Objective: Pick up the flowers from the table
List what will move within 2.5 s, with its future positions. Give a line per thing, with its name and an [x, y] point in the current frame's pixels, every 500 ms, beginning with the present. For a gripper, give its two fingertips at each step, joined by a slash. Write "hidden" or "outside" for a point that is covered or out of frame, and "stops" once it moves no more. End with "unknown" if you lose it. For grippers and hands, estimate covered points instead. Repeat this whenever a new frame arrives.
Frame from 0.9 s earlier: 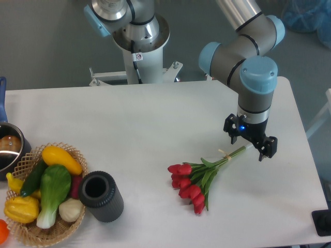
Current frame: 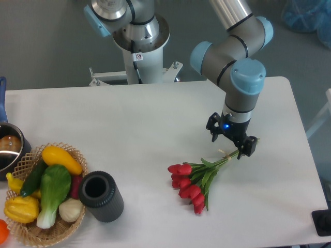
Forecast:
bouquet of red tulips: [204, 175] [204, 175] [204, 175] [204, 175] [204, 175] [215, 168]
gripper: [237, 156]/[214, 140] [226, 165]/[205, 148] [216, 174]/[195, 156] [212, 182]/[190, 166] [202, 175]/[202, 175] [216, 169]/[216, 169]

